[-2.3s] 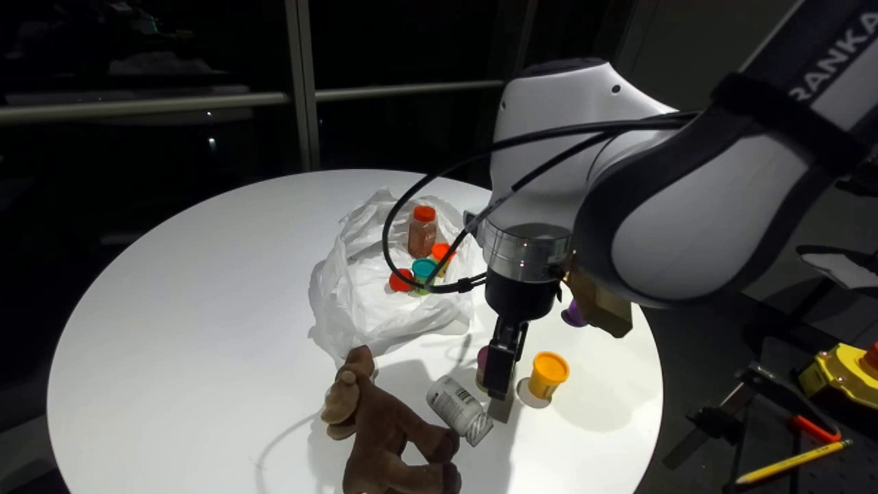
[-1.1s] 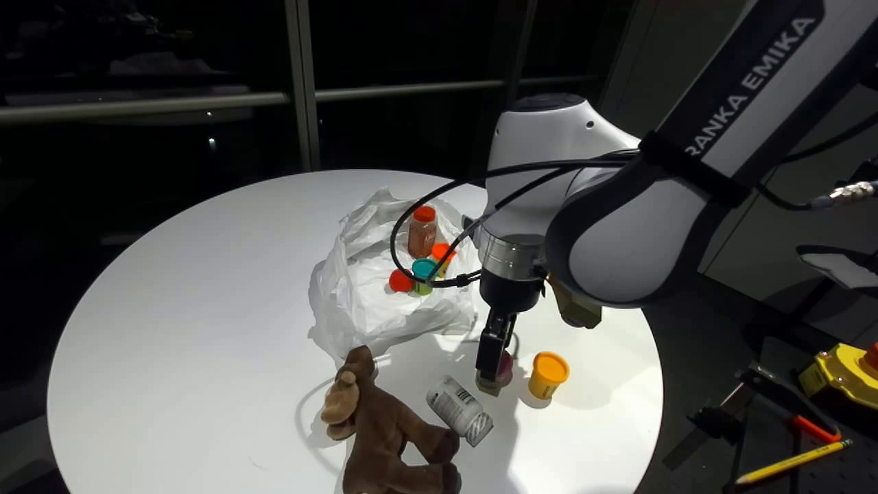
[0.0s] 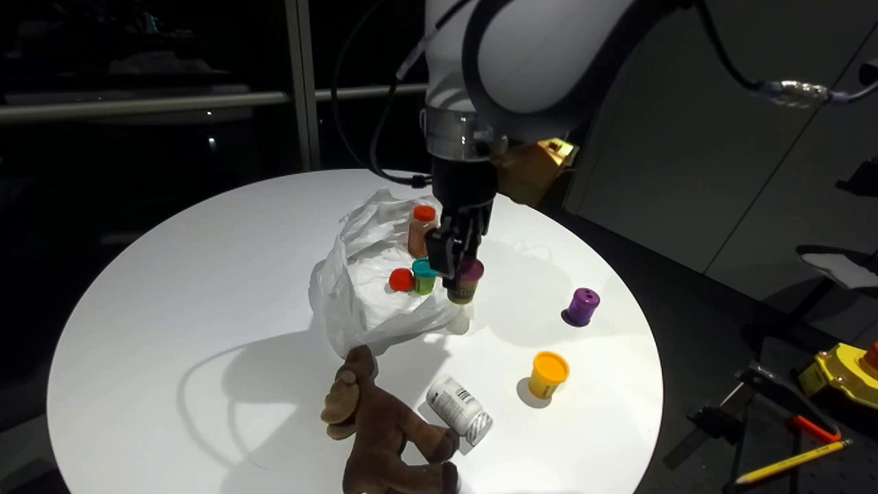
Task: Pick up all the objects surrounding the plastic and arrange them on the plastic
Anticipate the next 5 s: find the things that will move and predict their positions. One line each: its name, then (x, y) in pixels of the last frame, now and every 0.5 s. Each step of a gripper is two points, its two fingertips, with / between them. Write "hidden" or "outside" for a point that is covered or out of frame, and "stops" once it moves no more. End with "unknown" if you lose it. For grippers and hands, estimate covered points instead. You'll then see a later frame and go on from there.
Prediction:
pink-lidded dough tub: (464, 280) (429, 252) (402, 265) (390, 251) (386, 253) stops
gripper: (467, 268)/(452, 287) (434, 241)/(416, 258) (409, 253)/(391, 269) (392, 236)/(374, 249) (394, 246)/(377, 259) (392, 241)/(368, 259) (392, 219)/(360, 244) (438, 219)/(406, 244) (476, 231)/(445, 256) (562, 309)/(538, 344) (581, 342)/(565, 384)

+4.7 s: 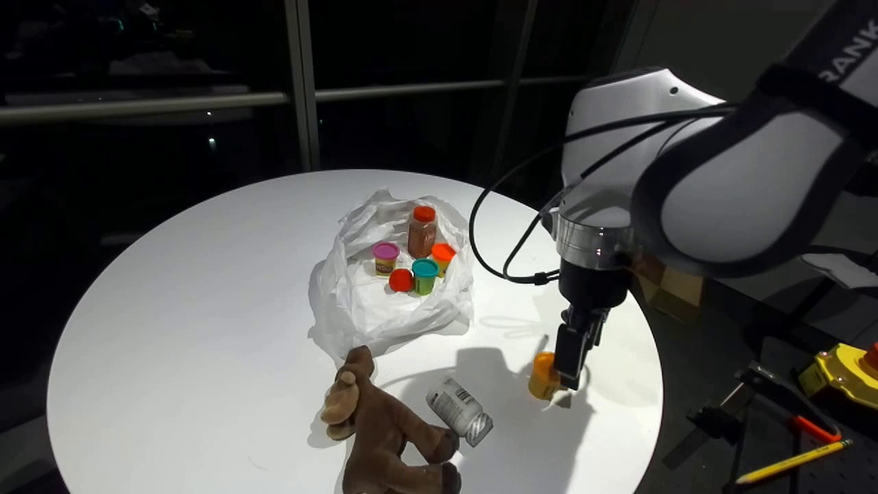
yellow dough tub: (547, 375) (547, 375) (547, 375) (547, 375) (547, 374) (536, 352) (495, 287) (446, 254) (409, 256) (387, 266) (375, 280)
gripper: (588, 342)/(569, 383) (570, 333)/(554, 375) (568, 338)/(552, 380) (563, 344)/(548, 385) (555, 365)/(544, 396) (543, 357)/(534, 378) (499, 283)/(488, 301) (452, 245)/(438, 259) (418, 256)/(403, 268) (392, 263)/(376, 275) (381, 284)/(365, 298)

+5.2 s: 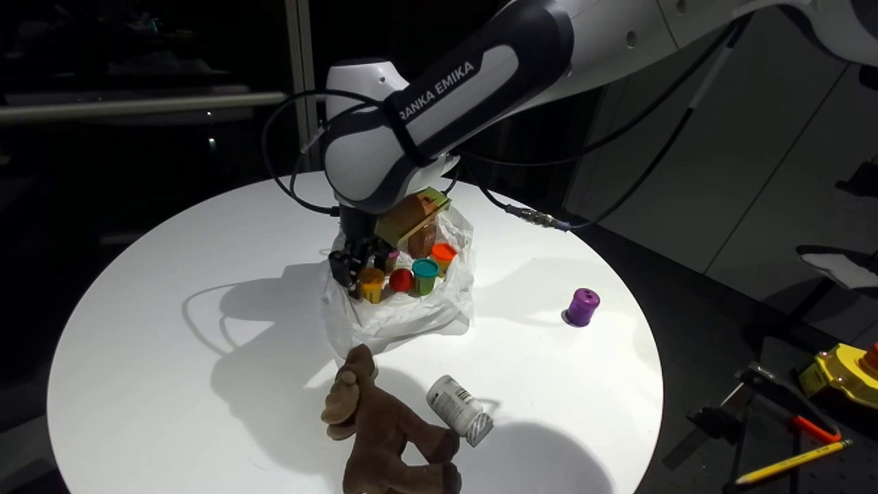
gripper: (379, 277)/(357, 296) (373, 234)/(339, 258) (435, 190)/(407, 215) (524, 203)/(502, 230) (571, 232)/(552, 262) (576, 246)/(555, 274) (590, 275)/(566, 299) (590, 281)/(566, 303) (595, 288)/(571, 310) (594, 292)/(576, 309) (591, 291)/(577, 303)

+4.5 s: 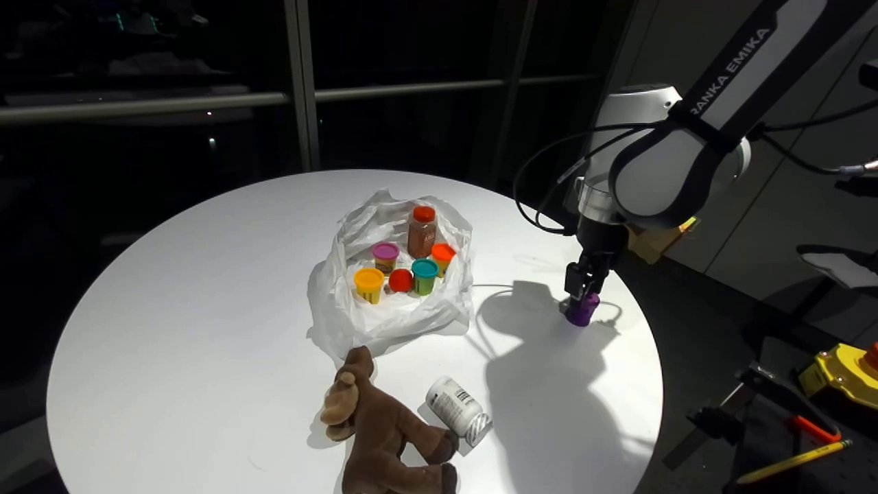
purple plastic container: (582, 306) (582, 305) (572, 273) (510, 237) (447, 225) (429, 231) (418, 239) (407, 245) (400, 241) stops
gripper: (594, 292)/(576, 308) (591, 291)/(578, 303) (583, 262)/(569, 274) (517, 218)/(503, 229) (452, 211)/(436, 221) (429, 212)/(414, 223) (420, 222)/(404, 232) (418, 228)/(396, 243) (390, 173)/(357, 192) (417, 199)/(380, 222) (475, 327)/(441, 364)

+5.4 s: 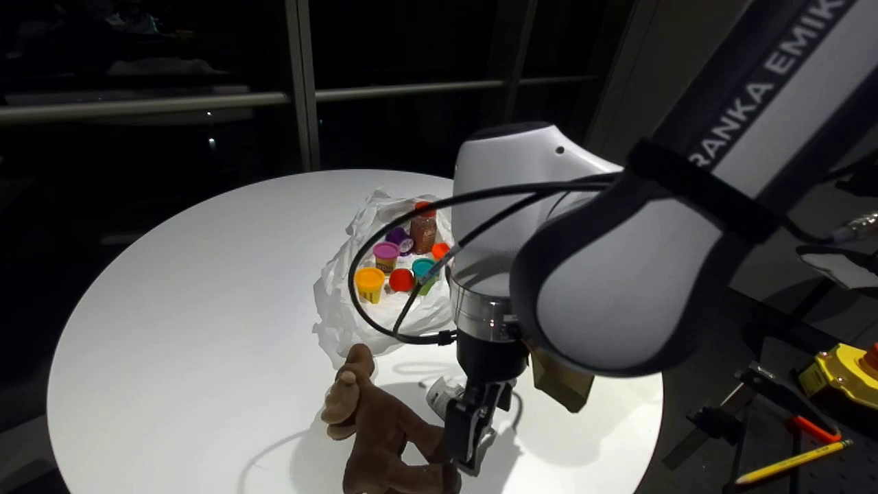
white pill bottle: (460, 410) (455, 410) (450, 409) (445, 410) (441, 414) (447, 392) (452, 297) (435, 207) (424, 213) (422, 246) (420, 278)
brown plush moose: (386, 434) (379, 434) (372, 435) (364, 435) (355, 435) stops
gripper: (499, 408)/(469, 462) (474, 429)/(446, 482) (471, 427)/(453, 458) (481, 395)/(444, 448) (459, 399)/(432, 437) (456, 391)/(434, 419) (466, 293)/(445, 316) (443, 191)/(423, 204) (434, 231)/(415, 242) (417, 276)/(399, 288) (429, 292)/(410, 304)

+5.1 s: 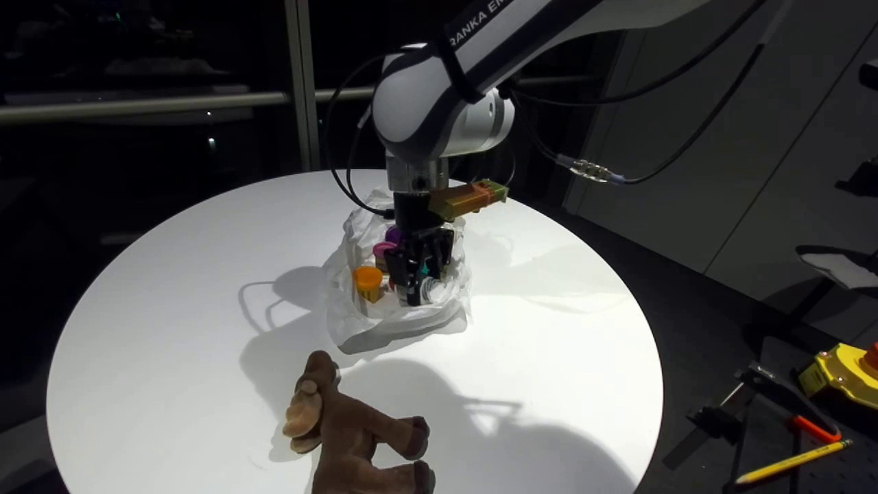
white pill bottle: (420, 287) (418, 287) (417, 288) (418, 318) (418, 327) stops
gripper: (435, 293)/(416, 305) (433, 278)/(413, 287) (437, 299)/(418, 309) (428, 279)/(398, 293) (416, 256)/(380, 270) (407, 238)/(365, 250) (383, 262)/(337, 278) (374, 240)/(330, 261) (407, 229)/(363, 251) (444, 270)/(401, 299) (481, 325)/(446, 367)

